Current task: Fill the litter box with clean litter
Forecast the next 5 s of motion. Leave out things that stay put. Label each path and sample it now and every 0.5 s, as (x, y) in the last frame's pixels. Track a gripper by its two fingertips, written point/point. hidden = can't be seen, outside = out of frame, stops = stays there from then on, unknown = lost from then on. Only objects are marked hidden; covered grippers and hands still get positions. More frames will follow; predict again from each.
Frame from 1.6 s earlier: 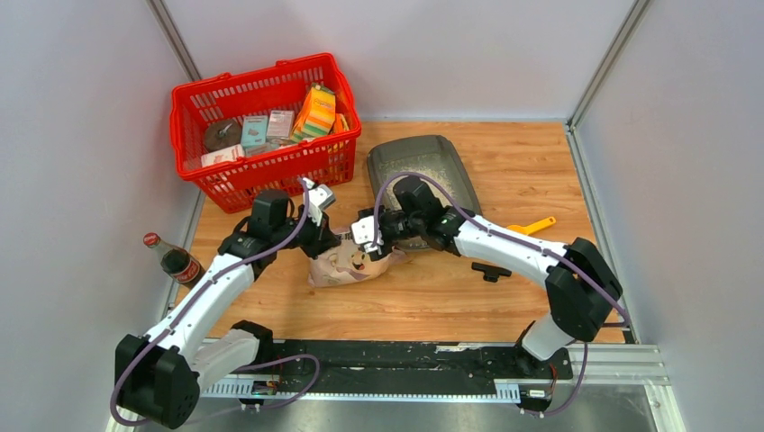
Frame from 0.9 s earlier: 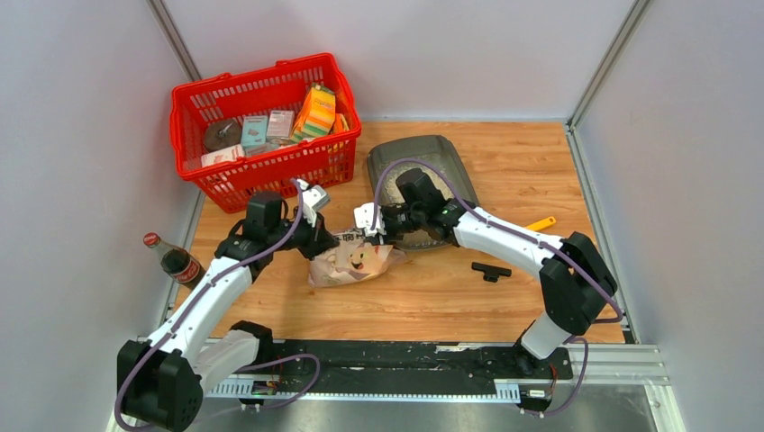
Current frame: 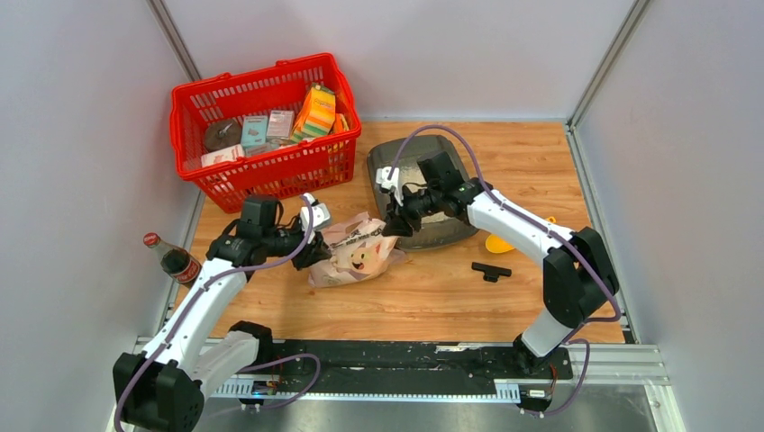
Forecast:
robot's left gripper: (328, 249)/(331, 255) (338, 222)/(343, 240) (351, 227)/(352, 240) (353, 236)/(353, 236) (348, 235)/(348, 235) (354, 230)/(356, 240) (367, 236)/(367, 236) (368, 240)/(368, 240) (367, 235)/(367, 235) (330, 237)/(332, 246) (319, 242)/(320, 248)
robot's right gripper: (383, 233)/(384, 225) (392, 221)/(393, 198) (381, 239)/(377, 215) (365, 241)/(361, 223) (361, 233)/(360, 229) (364, 231)/(364, 231) (387, 224)/(388, 210) (387, 225)/(385, 203) (381, 239)/(380, 233) stops

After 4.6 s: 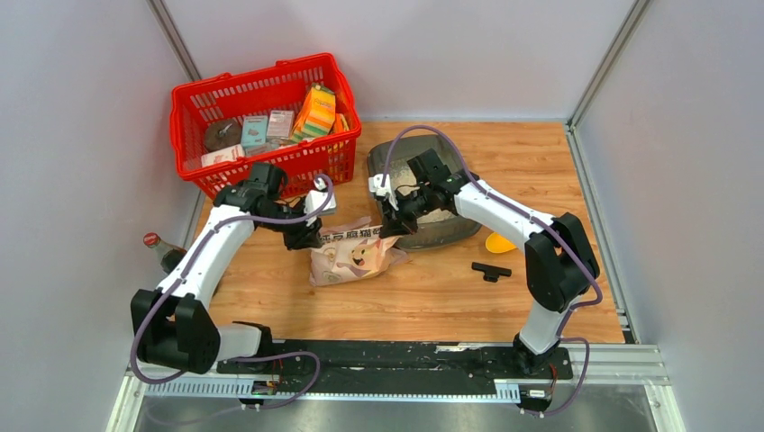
black bag clip: (491, 271) (491, 271) (491, 271) hidden hidden hidden hidden (475, 247) (446, 236) (400, 216) (406, 222)
robot's left gripper: (321, 240)/(322, 245) (320, 230)/(324, 246) (363, 219)/(365, 233) (378, 229)/(378, 229) stops
robot's right gripper: (381, 235)/(381, 235) (382, 235)/(382, 235) (381, 234)/(381, 234) (386, 232)/(387, 221) (470, 256)/(475, 236) (492, 286)/(493, 272) (491, 282)/(492, 273) (495, 261)/(495, 261) (447, 236)/(447, 236) (409, 211)/(409, 211) (416, 218)/(416, 218)

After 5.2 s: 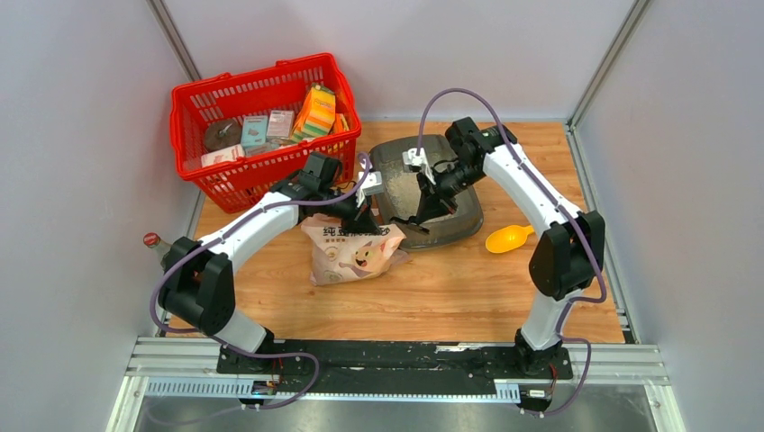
robot's right gripper: (418, 221)/(418, 221) (413, 227)/(413, 227) (409, 225)/(409, 225) (405, 225)/(405, 225) (406, 224)/(405, 215) (415, 248)/(411, 231) (410, 240)/(410, 221) (404, 236)/(405, 220) (401, 231)/(401, 227) (415, 225)/(415, 224) (419, 213)/(419, 212)

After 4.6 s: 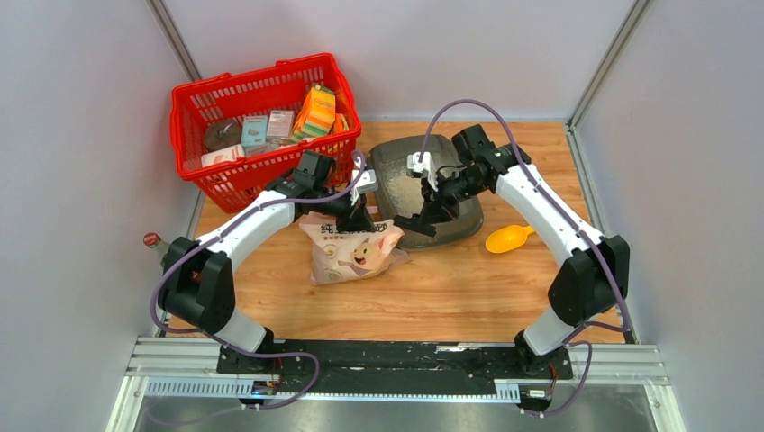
black bag clip: (414, 224) (412, 215) (408, 224) (402, 227) (398, 228) (394, 225) (387, 226) (381, 229) stops
robot's left gripper: (376, 229)/(376, 229) (376, 230)/(376, 230) (376, 229)/(376, 229) (345, 224)/(347, 231) (342, 241)/(342, 241) (342, 237)/(342, 237) (343, 233)/(343, 233) (344, 233)/(344, 233) (344, 232)/(344, 232) (341, 221)/(345, 230) (319, 180)/(333, 198)
robot's right gripper: (420, 223)/(420, 222) (417, 213)/(417, 213) (412, 222)/(412, 221) (404, 225)/(403, 224) (401, 227)/(400, 226) (394, 219)/(393, 218) (387, 225)/(387, 224) (384, 228)/(384, 227) (381, 229)/(381, 228) (382, 223)/(381, 207) (427, 175)/(456, 150)

